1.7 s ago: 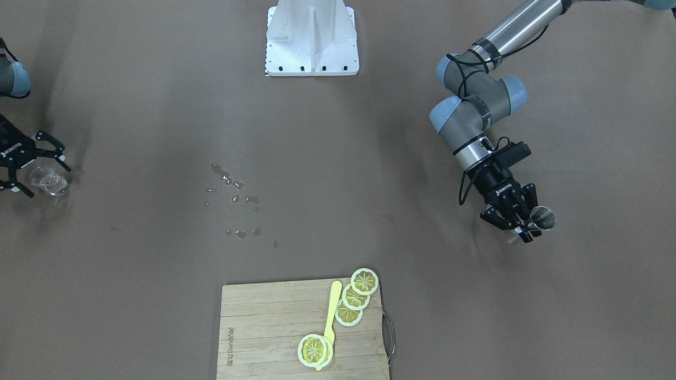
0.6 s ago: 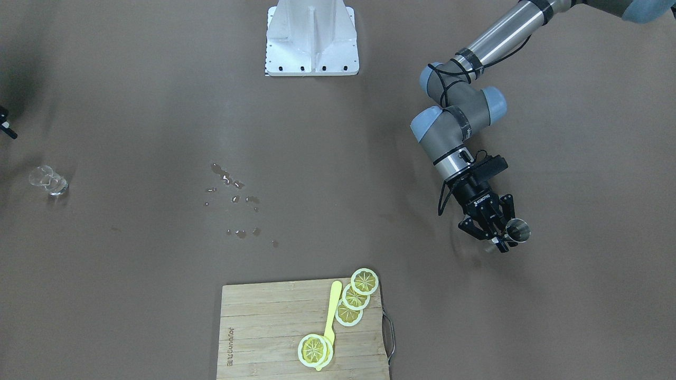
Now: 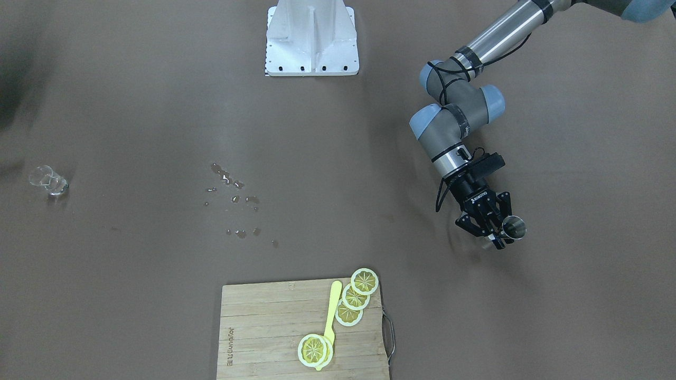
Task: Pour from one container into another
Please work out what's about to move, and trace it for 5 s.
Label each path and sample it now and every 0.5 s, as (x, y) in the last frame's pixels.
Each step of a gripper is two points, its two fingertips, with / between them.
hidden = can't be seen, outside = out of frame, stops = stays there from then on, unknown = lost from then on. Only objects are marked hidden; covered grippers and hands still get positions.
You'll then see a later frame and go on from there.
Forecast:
steel jigger: (503, 233) (498, 221) (493, 209) (489, 197) (486, 191) stops
robot's left gripper: (510, 244)/(503, 248) (502, 231)/(495, 235) (500, 217)/(493, 220) (494, 205)/(487, 208) (493, 201)/(486, 204) (500, 197)/(479, 205) (503, 190)/(470, 202) (509, 182)/(475, 194) (519, 171)/(483, 183) (514, 164)/(473, 176) (482, 169)/(440, 177)

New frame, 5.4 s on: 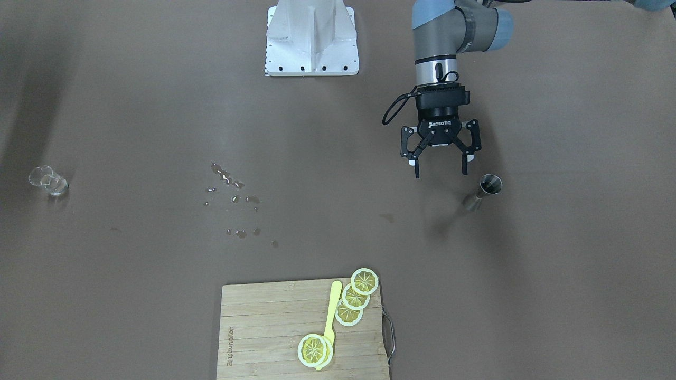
robot's left gripper: (458, 178)/(414, 180) (437, 188)/(394, 179) (452, 195)/(411, 177) (529, 210)/(483, 186) (641, 200)/(589, 179) outside/(643, 148) outside outside outside outside outside

